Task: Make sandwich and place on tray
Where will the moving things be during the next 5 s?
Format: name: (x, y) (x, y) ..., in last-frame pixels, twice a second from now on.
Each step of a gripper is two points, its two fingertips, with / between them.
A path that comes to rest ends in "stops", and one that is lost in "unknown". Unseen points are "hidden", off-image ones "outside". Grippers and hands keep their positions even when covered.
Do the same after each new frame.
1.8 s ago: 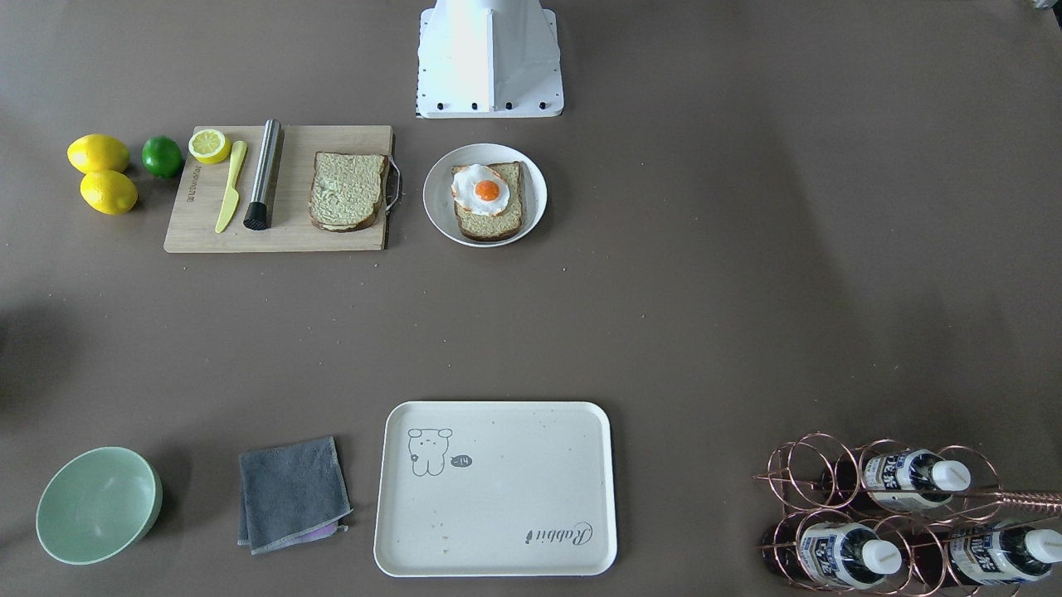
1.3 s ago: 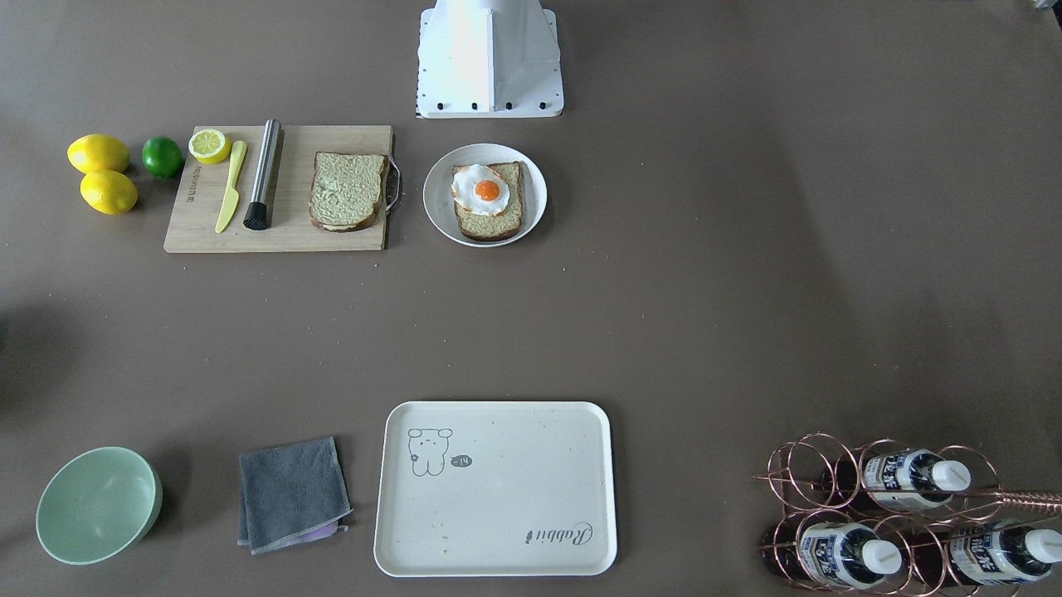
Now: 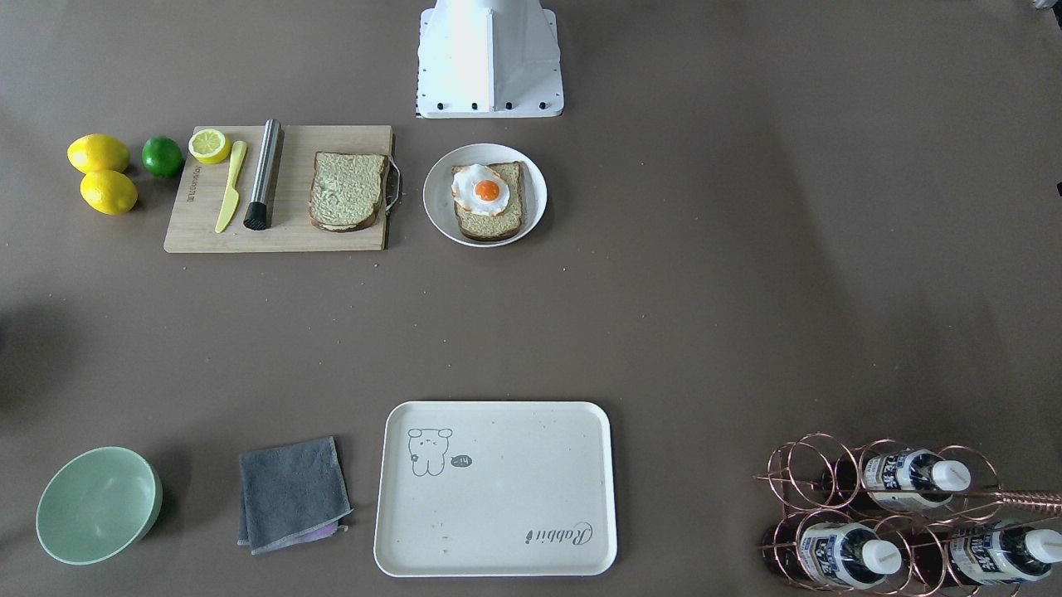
robot's left gripper: outside/(1056, 194) outside/(1057, 197) outside/(1060, 205) outside (1010, 313)/(942, 275) (869, 303)/(806, 281) (747, 289)/(687, 275) (693, 282)/(634, 268) stops
robot's right gripper: outside outside outside outside outside (117, 248)/(48, 276) (244, 216)/(186, 229) (317, 169)/(266, 177) (334, 150)/(286, 159) (333, 160)/(292, 165) (333, 163)/(298, 166)

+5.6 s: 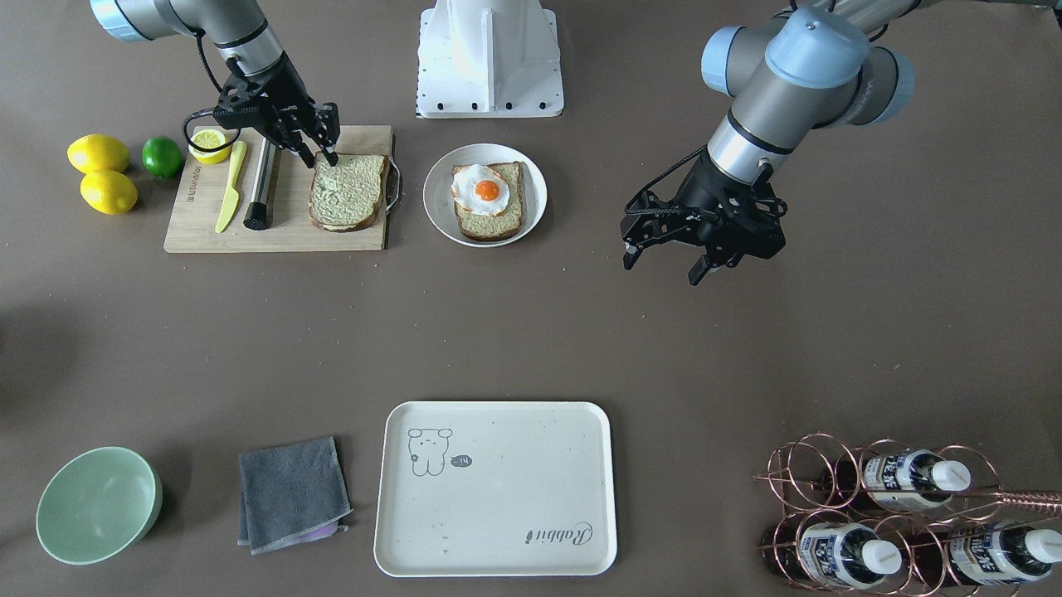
plain bread slice: (348, 191) (349, 191) (359, 187) (398, 173) (437, 158) (464, 159) (486, 164) (484, 179) (483, 191) stops
robot's left gripper: (686, 282)/(626, 267) (686, 282)/(627, 267) (686, 282)/(627, 268) (685, 282)/(626, 266) (684, 281)/(625, 265) (684, 280)/(625, 265) (684, 280)/(625, 265) (683, 279)/(624, 264) (678, 276)/(619, 260) (645, 256)/(590, 244) (605, 226)/(553, 216)
robot's right gripper: (337, 161)/(308, 164) (334, 161)/(322, 162) (331, 158)/(330, 158) (333, 139)/(332, 140) (393, 118)/(391, 118) (463, 130)/(461, 131) (462, 152)/(460, 152) (456, 162)/(448, 165) (462, 164)/(416, 178) (388, 231)/(330, 244) (259, 286)/(188, 297)

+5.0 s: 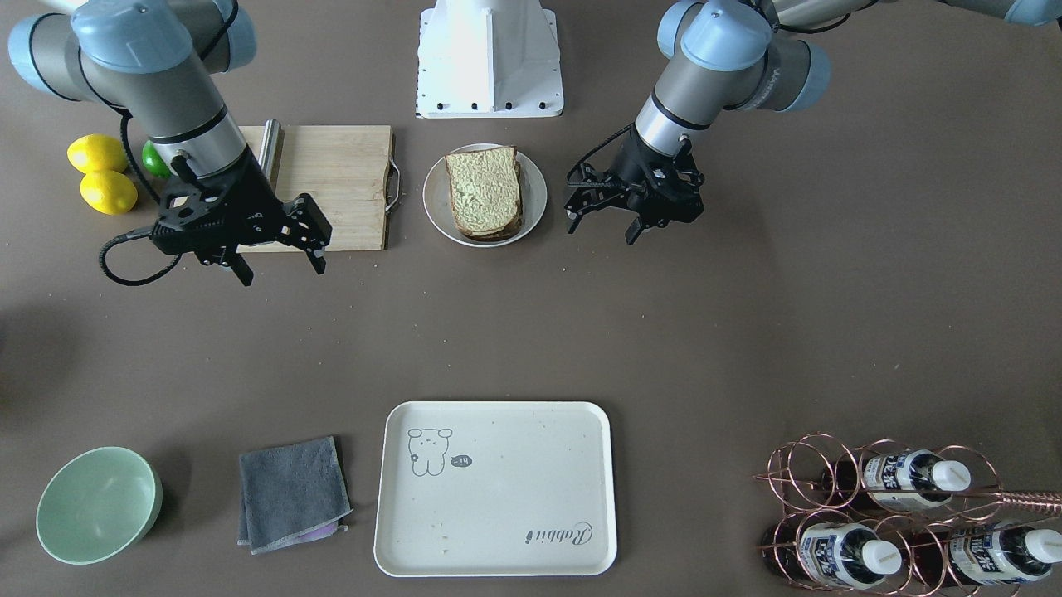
plain bread slice: (483, 191) (483, 191) (483, 191) (483, 191) (476, 190) (469, 190) (468, 198) (477, 288) (485, 377) (492, 459) (484, 472)
round white plate: (484, 194) (484, 194) (484, 194) (484, 194) (479, 194) (473, 195) (472, 203) (483, 291) (493, 380) (502, 460) (491, 467)
brown-crusted bread slice: (488, 201) (488, 201) (488, 201) (488, 201) (482, 200) (476, 200) (475, 208) (486, 296) (497, 385) (505, 465) (496, 472)
robot's left gripper: (602, 223)/(551, 214) (578, 203)/(535, 194) (560, 195)/(533, 189) (554, 199)/(536, 195) (538, 197)/(537, 196) (532, 202)/(530, 202) (542, 250)/(541, 249) (550, 348)/(549, 347) (566, 427)/(565, 427) (571, 465)/(569, 465) (564, 467)/(529, 463)
robot's right gripper: (248, 288)/(175, 300) (150, 296)/(72, 307) (131, 291)/(52, 303) (127, 292)/(49, 304) (126, 292)/(47, 304) (111, 291)/(33, 301) (77, 292)/outside (37, 293)/outside (22, 294)/outside (15, 301)/outside (3, 307)/outside

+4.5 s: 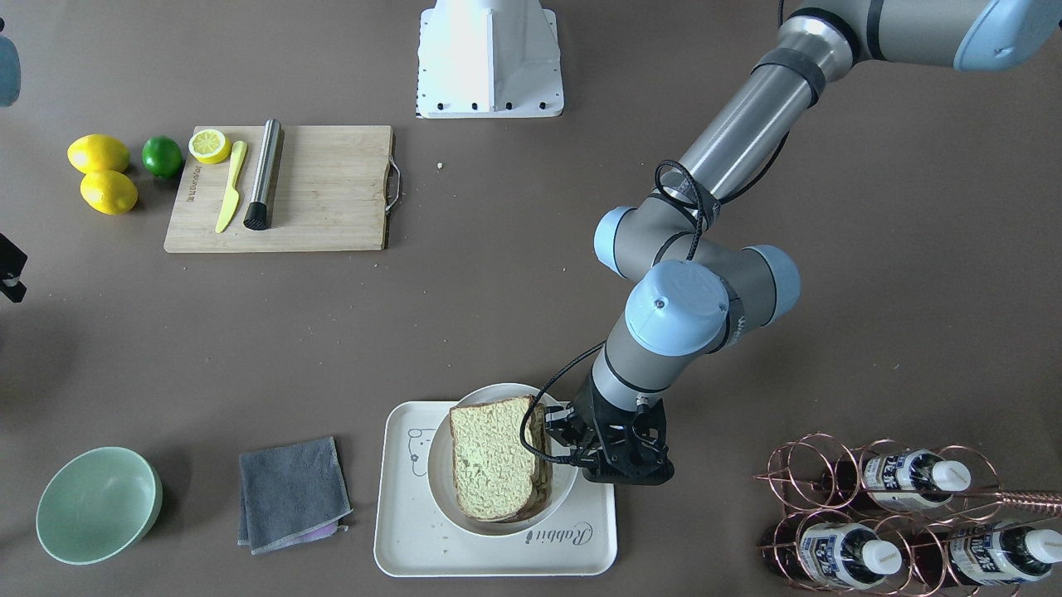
plain bread slice: (493, 458) (485, 470) (477, 483) stops
round white plate: (503, 459) (492, 467) (482, 474) stops
brown-crusted bread slice: (506, 464) (497, 472) (487, 479) stops
robot's left gripper: (574, 464)/(572, 464) (561, 466)/(532, 464) (616, 432)/(547, 423) (724, 335)/(656, 320) (924, 285)/(853, 263) outside/(1039, 224) outside outside outside outside outside
robot's right gripper: (17, 300)/outside (4, 307)/outside outside outside outside outside outside outside stops

